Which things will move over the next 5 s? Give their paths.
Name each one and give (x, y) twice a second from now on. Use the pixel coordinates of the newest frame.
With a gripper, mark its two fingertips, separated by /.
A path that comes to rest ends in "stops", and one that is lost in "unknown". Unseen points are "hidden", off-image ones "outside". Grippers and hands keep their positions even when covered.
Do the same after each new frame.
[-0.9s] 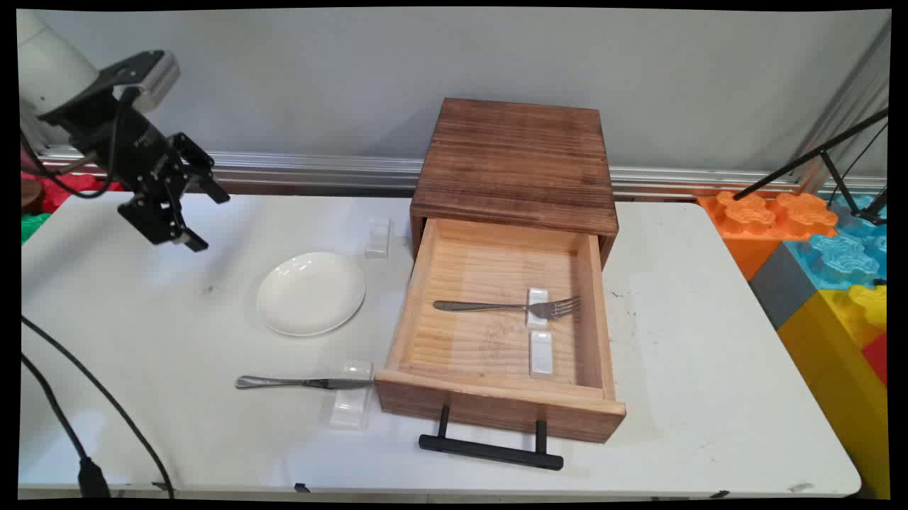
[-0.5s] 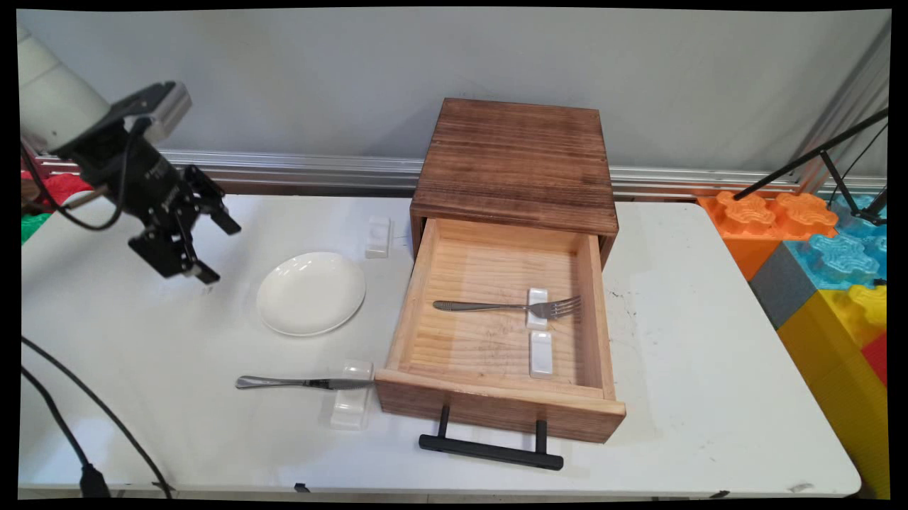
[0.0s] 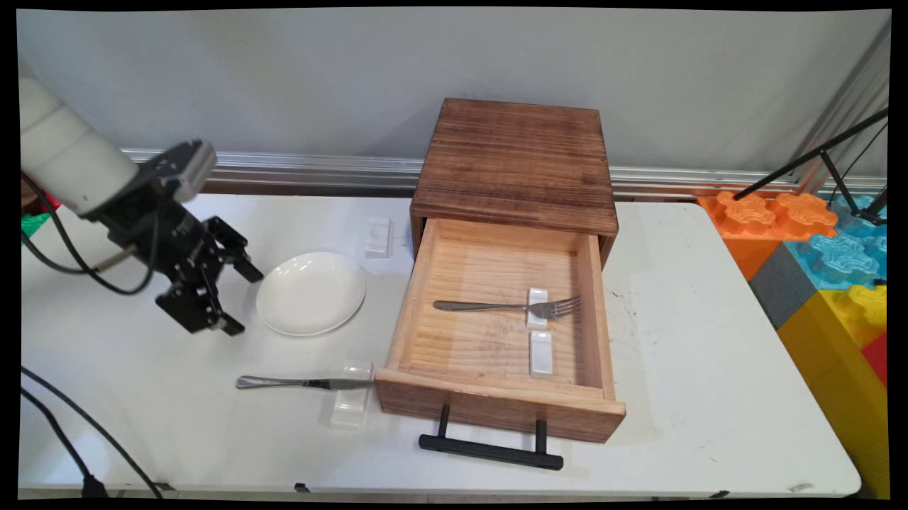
silver table knife: (305, 382) (305, 382) (305, 382) (305, 382) (305, 382) (305, 382) (305, 379) (301, 373) (283, 352) (301, 322) (342, 303)
black robot gripper: (238, 331)/(258, 278) (260, 359)/(278, 305) (281, 387)/(298, 333) (291, 393)/(308, 340) (301, 400)/(318, 346) (308, 399)/(322, 355) (315, 387)/(323, 373) (310, 380)/(318, 371) (293, 360)/(302, 350) (309, 332)/(318, 320) (350, 315)/(357, 303)

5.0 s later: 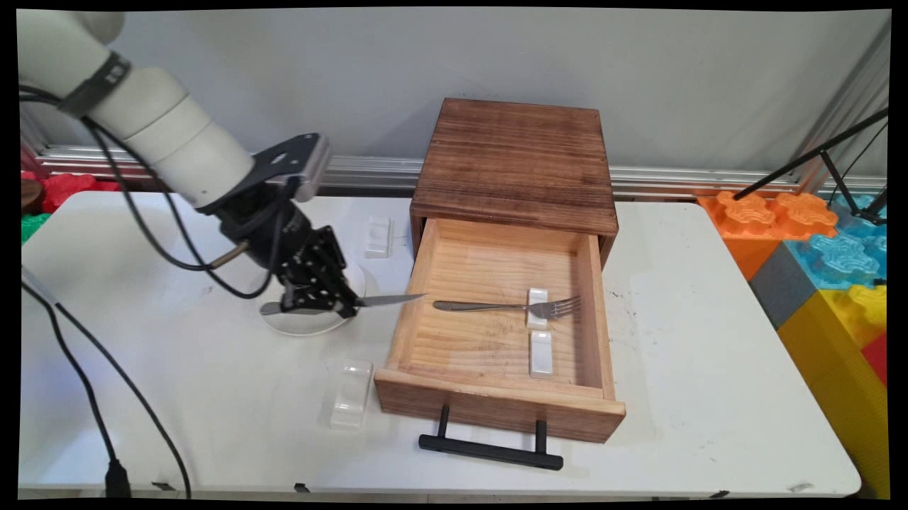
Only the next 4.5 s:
silver table knife: (342, 303) (399, 309) (455, 312) (497, 317) (513, 329) (512, 339) (505, 345) (501, 351) stops
black robot gripper: (350, 315)/(357, 303) (406, 322)/(411, 309) (463, 326)/(465, 313) (505, 329)/(506, 318) (522, 339)/(522, 328) (520, 349)/(520, 337) (511, 355)/(512, 344) (506, 361)/(508, 349) (505, 369)/(507, 346) (505, 374)/(508, 341)

